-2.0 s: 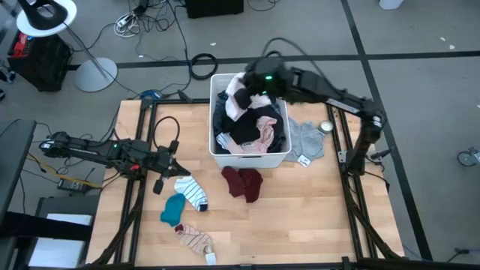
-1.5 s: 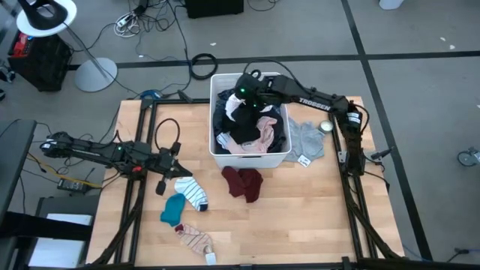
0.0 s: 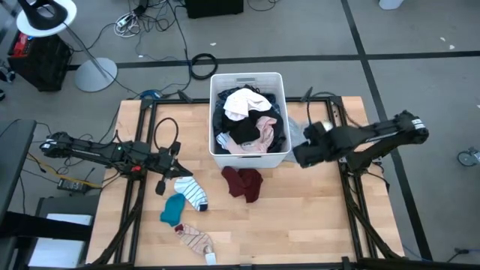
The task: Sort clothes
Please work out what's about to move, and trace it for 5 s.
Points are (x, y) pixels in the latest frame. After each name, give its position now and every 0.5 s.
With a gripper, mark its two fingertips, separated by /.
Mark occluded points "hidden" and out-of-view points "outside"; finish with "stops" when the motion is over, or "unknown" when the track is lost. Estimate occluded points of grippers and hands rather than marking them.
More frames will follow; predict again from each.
gray garment with tag: (305, 141) (305, 141) (305, 141) (304, 139) (296, 132) (268, 120) (246, 112) (245, 117) stops
robot's right gripper: (305, 144)/(315, 140) (299, 155)/(309, 152) (299, 154)/(304, 152) (306, 145)/(306, 145) (304, 115)/(304, 115) (272, 99)/(273, 99) (247, 115)/(247, 115) (243, 122)/(244, 122) (246, 120)/(250, 116) (260, 134)/(266, 128) (277, 178)/(282, 170)

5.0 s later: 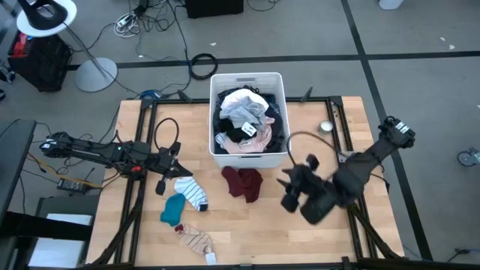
maroon garment: (243, 183) (243, 183) (243, 183) (238, 182) (230, 176) (221, 168) (227, 144) (234, 120) (236, 116) stops
robot's right gripper: (277, 178)/(282, 170) (273, 189)/(278, 181) (257, 196)/(263, 183) (241, 192)/(245, 183) (231, 187)/(231, 186) (232, 156)/(233, 156) (250, 95)/(250, 94) (243, 110)/(243, 109) (237, 123)/(237, 123) (244, 118)/(248, 114) (257, 123)/(261, 116)

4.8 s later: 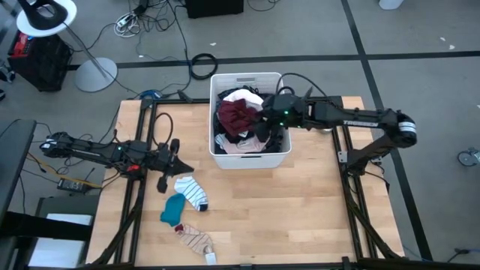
teal sock: (173, 210) (173, 210) (173, 210) (173, 210) (173, 210) (173, 210) (173, 210) (173, 210) (174, 208) (184, 197) (203, 174)
robot's left gripper: (194, 171)/(194, 171) (190, 164)/(190, 164) (191, 179)/(191, 179) (189, 190)/(189, 191) (190, 186)/(191, 194) (186, 194)/(189, 201) (174, 201)/(177, 207) (174, 207)/(178, 211) (173, 210)/(173, 210) (183, 198)/(183, 198) (203, 173)/(203, 173)
robot's right gripper: (250, 120)/(255, 114) (271, 128)/(275, 122) (290, 152)/(294, 145) (291, 192)/(295, 185) (284, 210)/(287, 203) (280, 212)/(283, 205) (277, 217)/(280, 210) (276, 218)/(279, 211) (275, 216)/(278, 210) (273, 213)/(276, 206) (273, 211)/(276, 204)

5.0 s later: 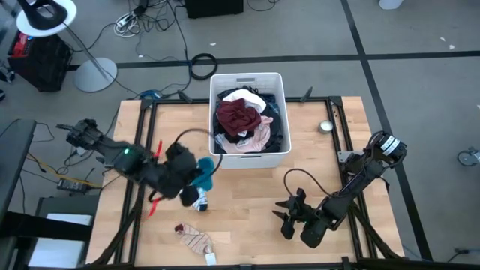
teal sock: (203, 174) (233, 130) (237, 122) (240, 117) stops
white striped sock: (192, 193) (192, 193) (192, 193) (192, 193) (192, 193) (192, 193) (192, 193) (193, 193) (193, 193) (199, 198) (209, 196)
robot's left gripper: (203, 173)/(203, 173) (231, 129)/(231, 129) (241, 104)/(242, 104) (244, 120)/(247, 125) (231, 114)/(235, 119) (213, 133)/(216, 140) (194, 152)/(198, 159) (193, 171)/(197, 176) (194, 178)/(197, 184) (196, 187)/(197, 188) (209, 193)/(209, 193)

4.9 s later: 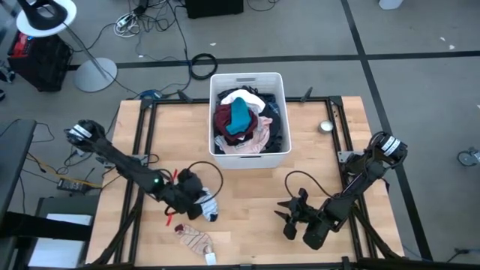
teal sock: (239, 117) (239, 117) (239, 117) (239, 118) (246, 125) stops
white striped sock: (206, 203) (222, 167) (239, 141) (257, 121) (260, 127) (258, 130) (257, 132) stops
robot's left gripper: (206, 193)/(206, 193) (222, 173)/(222, 173) (236, 110)/(236, 110) (253, 115)/(253, 115) (260, 129)/(260, 130) (258, 125)/(260, 129) (246, 143)/(247, 148) (227, 187)/(227, 193) (198, 219)/(199, 225) (187, 231)/(188, 236) (193, 230)/(193, 230)

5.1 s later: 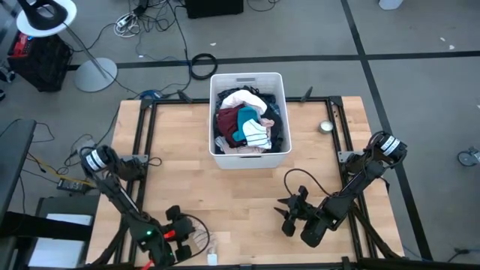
white striped sock: (257, 134) (257, 134) (257, 134) (257, 135) (263, 135) stops
pink striped sock: (201, 240) (214, 214) (237, 167) (252, 122) (259, 112) stops
robot's left gripper: (195, 229)/(195, 229) (206, 217)/(206, 217) (231, 169)/(231, 169) (241, 104)/(241, 105) (256, 121)/(256, 122) (258, 123)/(260, 126) (249, 124)/(251, 128) (230, 140)/(231, 145) (211, 165)/(210, 170) (198, 182)/(196, 187) (197, 181)/(195, 185)
robot's right gripper: (275, 208)/(278, 201) (274, 206)/(277, 199) (273, 205)/(277, 199) (273, 205)/(277, 198) (273, 205)/(277, 198) (273, 205)/(277, 198) (273, 205)/(277, 198) (276, 213)/(278, 205) (277, 217)/(279, 209) (290, 210)/(291, 202) (300, 194)/(298, 187)

